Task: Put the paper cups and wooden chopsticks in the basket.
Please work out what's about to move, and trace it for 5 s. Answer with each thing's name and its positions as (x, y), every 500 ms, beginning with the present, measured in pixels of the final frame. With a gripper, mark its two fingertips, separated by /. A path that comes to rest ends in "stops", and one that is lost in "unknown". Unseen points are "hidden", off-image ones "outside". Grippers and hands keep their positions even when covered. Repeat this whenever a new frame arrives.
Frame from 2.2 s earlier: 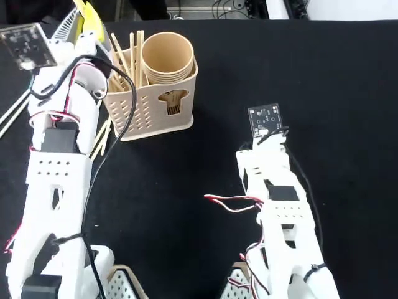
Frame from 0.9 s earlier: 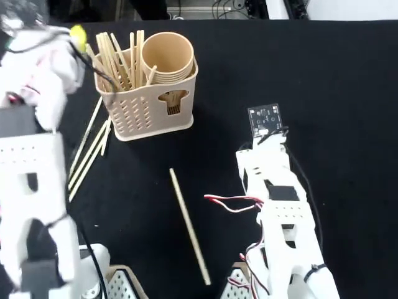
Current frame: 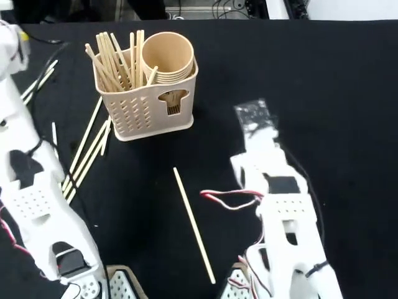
wooden chopstick: (194, 226) (194, 226) (194, 226) (195, 226) (190, 213) (184, 200) (166, 146) (142, 78) (132, 59) (130, 73) (122, 78)
right gripper: (239, 157)/(250, 153) (187, 194)/(203, 184) (179, 199)/(195, 191) (182, 199)/(188, 197) (178, 192)/(185, 189) (175, 185)/(182, 182) (160, 136)/(171, 132) (139, 70)/(153, 65) (128, 47)/(139, 42) (148, 62)/(157, 59) (198, 77)/(207, 74)

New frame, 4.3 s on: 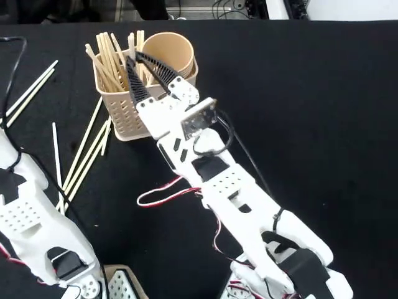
wooden chopstick: (132, 72) (125, 76) (118, 80) (112, 83) stops
wooden chopstick: (58, 168) (58, 168) (58, 168) (57, 168) (55, 168) (53, 167) hidden hidden hidden (78, 30) (90, 40)
left gripper: outside outside outside (34, 139)/(56, 134) (42, 143)/(57, 140) (50, 146)/(57, 145) (21, 126)/(28, 124) (25, 87)/(32, 85) (37, 43)/(45, 43) (49, 0)/(57, 0) (58, 1)/(64, 0)
right gripper: (128, 57)/(137, 53) (178, 71)/(187, 68) (228, 86)/(237, 83) (267, 100)/(275, 98) (259, 117)/(266, 114) (252, 133)/(257, 131) (251, 135)/(257, 133) (250, 136)/(256, 133) stops

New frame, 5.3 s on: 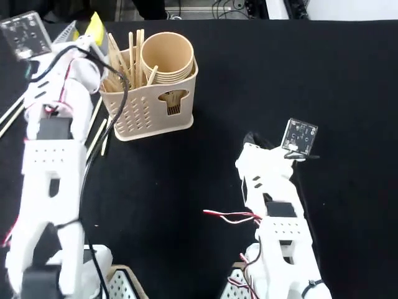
wooden chopstick: (26, 95) (26, 95) (26, 95) (26, 95) (26, 95) (24, 93) (24, 95) (20, 88) (14, 77) (16, 77) (19, 78)
wooden chopstick: (24, 105) (24, 105) (24, 105) (24, 105) (24, 104) (22, 102) hidden hidden (26, 97) (20, 92) (16, 89)
left gripper: (76, 21)/(96, 12) (36, 76)/(65, 72) (5, 117)/(29, 113) (7, 97)/(26, 105) (11, 97)/(26, 110) (12, 97)/(25, 110) (15, 102)/(30, 119) (11, 101)/(32, 126) (5, 100)/(33, 132) (2, 98)/(20, 118) (0, 97)/(10, 106)

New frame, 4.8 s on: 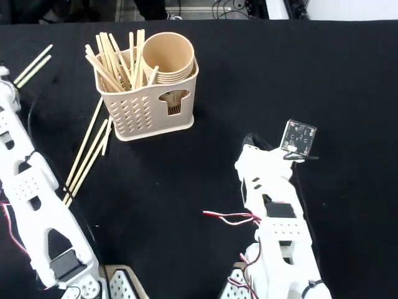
wooden chopstick: (19, 78) (19, 78) (19, 78) (19, 78) (19, 78) (19, 78) (20, 81) (29, 97) (40, 114) (40, 115) (41, 117)
wooden chopstick: (16, 88) (16, 90) (15, 93) (22, 109) (34, 131) (34, 133) (34, 133) (35, 134) stops
left gripper: (0, 97)/(9, 107) (0, 97)/(11, 105) (0, 97)/(13, 103) (3, 98)/(19, 110) (4, 99)/(16, 118) (0, 100)/(2, 88) (0, 107)/(5, 85) (0, 115)/(7, 102) (0, 121)/(8, 119) (11, 120)/(20, 117) (30, 118)/(47, 112)

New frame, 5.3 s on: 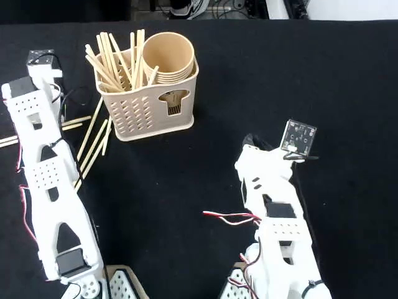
wooden chopstick: (44, 130) (43, 133) (43, 134) (43, 134) (43, 134) (43, 133) (43, 133) (44, 134) (36, 127) (25, 113) (19, 99)
wooden chopstick: (37, 136) (37, 137) (37, 137) (37, 137) (37, 137) (37, 137) (37, 136) (36, 144) (29, 146) (29, 140) (35, 137)
left gripper: (37, 126)/(56, 122) (32, 125)/(51, 122) (20, 116)/(39, 119) (29, 118)/(42, 132) (36, 121)/(47, 135) (42, 123)/(51, 135) (46, 126)/(54, 136) (50, 127)/(55, 133) (41, 114)/(47, 119) (24, 98)/(30, 99) (13, 75)/(18, 74)

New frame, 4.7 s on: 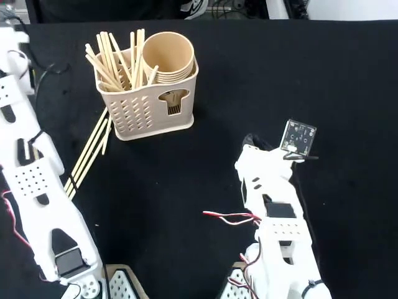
wooden chopstick: (21, 107) (18, 94) (14, 80) (20, 63) (32, 42) (84, 41) (103, 66) (115, 82) stops
wooden chopstick: (29, 137) (40, 137) (51, 137) hidden hidden hidden hidden (55, 136) (55, 136) (55, 136) (44, 132)
left gripper: (17, 91)/(24, 91) (10, 64)/(15, 62) (3, 37)/(6, 33) (7, 30)/(12, 25) (18, 36)/(28, 29) (73, 32)/(81, 28) (65, 47)/(86, 40) (38, 82)/(65, 76) (29, 104)/(52, 100) (39, 112)/(58, 110) (42, 105)/(52, 103)

